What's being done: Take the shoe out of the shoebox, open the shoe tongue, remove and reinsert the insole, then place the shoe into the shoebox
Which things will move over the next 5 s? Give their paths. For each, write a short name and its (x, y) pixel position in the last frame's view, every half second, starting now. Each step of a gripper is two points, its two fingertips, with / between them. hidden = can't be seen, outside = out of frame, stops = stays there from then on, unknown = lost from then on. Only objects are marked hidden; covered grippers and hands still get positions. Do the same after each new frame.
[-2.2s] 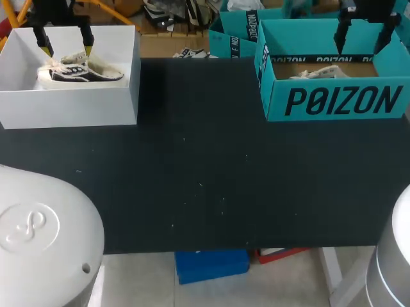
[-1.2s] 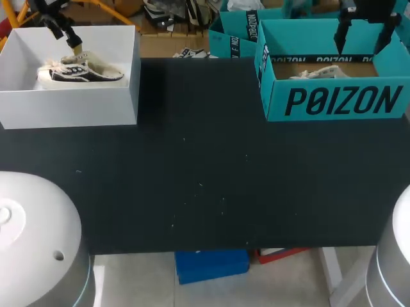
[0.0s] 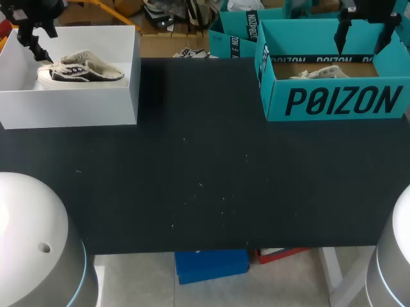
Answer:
black and white canvas sneaker: (82, 72) (82, 72) (82, 72) (82, 72) (82, 72) (82, 72) (82, 72) (80, 65) (78, 51) (96, 61) (125, 87)
robot's left gripper: (54, 37)/(51, 62) (62, 45)/(62, 58) (74, 54)/(74, 65) (77, 63)/(76, 73) (82, 75)/(81, 84) (85, 80)/(84, 87) (86, 83)/(86, 84) (84, 73)/(84, 74) (81, 55)/(81, 56) (95, 53)/(95, 54) (139, 76)/(140, 77)

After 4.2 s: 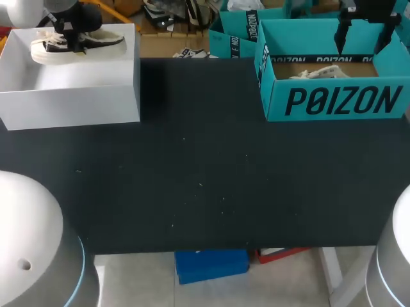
black and white canvas sneaker: (78, 45) (108, 71) (137, 98) (167, 125) (170, 141) (174, 154) (176, 161) stops
robot's left gripper: (83, 52)/(83, 53) (111, 57)/(111, 58) (156, 96)/(156, 98) (174, 135)/(174, 136) (180, 153)/(180, 154) (181, 165)/(181, 167) (185, 144)/(187, 165) (166, 120)/(174, 148) (128, 114)/(128, 141) (107, 109)/(104, 137) (106, 111)/(103, 139)

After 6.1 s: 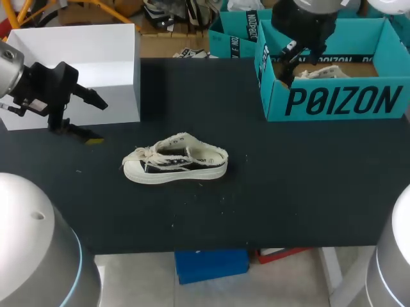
robot's right gripper: (286, 86)/(310, 66) (294, 91)/(303, 62) (275, 109)/(283, 83) (260, 123)/(262, 99) (261, 121)/(263, 97) (252, 140)/(253, 115) (240, 147)/(240, 123) (223, 162)/(225, 138) (216, 167)/(218, 144) (211, 170)/(212, 147) (208, 174)/(209, 151)

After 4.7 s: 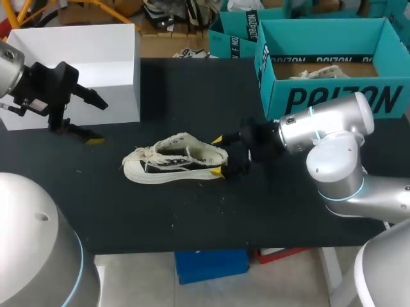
robot's left gripper: (106, 111)/(103, 139) (106, 111)/(103, 139) (106, 111)/(103, 139) (105, 109)/(103, 138) (117, 107)/(126, 132) (118, 108)/(134, 130) (124, 111)/(152, 125) (124, 114)/(158, 118) (148, 134)/(182, 131) (160, 138)/(192, 144) (161, 148)/(192, 155)
robot's right gripper: (210, 172)/(211, 149) (207, 175)/(208, 152) (203, 176)/(204, 154) stops

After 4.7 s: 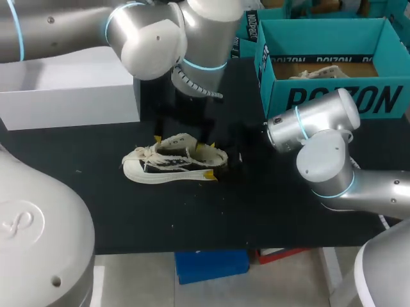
robot's left gripper: (161, 141)/(193, 147) (161, 149)/(191, 157) (166, 150)/(181, 156) (176, 151)/(177, 151) (171, 140)/(172, 140) (158, 135)/(159, 136) (148, 140)/(148, 140) (142, 145)/(143, 145) (139, 149)/(143, 149) (135, 132)/(161, 137) (160, 131)/(161, 132)

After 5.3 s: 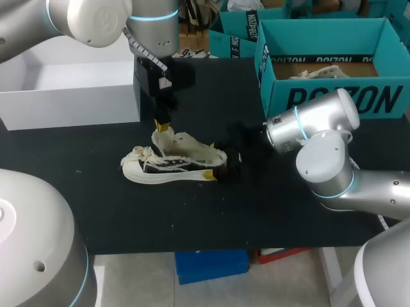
robot's left gripper: (165, 132)/(165, 132) (174, 128)/(174, 128) (177, 134)/(177, 134) (184, 142)/(184, 142) (188, 148)/(188, 148) (186, 164)/(186, 164) (185, 174)/(185, 174) (186, 176)/(186, 176) (186, 176)/(186, 176) (185, 170)/(186, 179) (182, 168)/(183, 178)

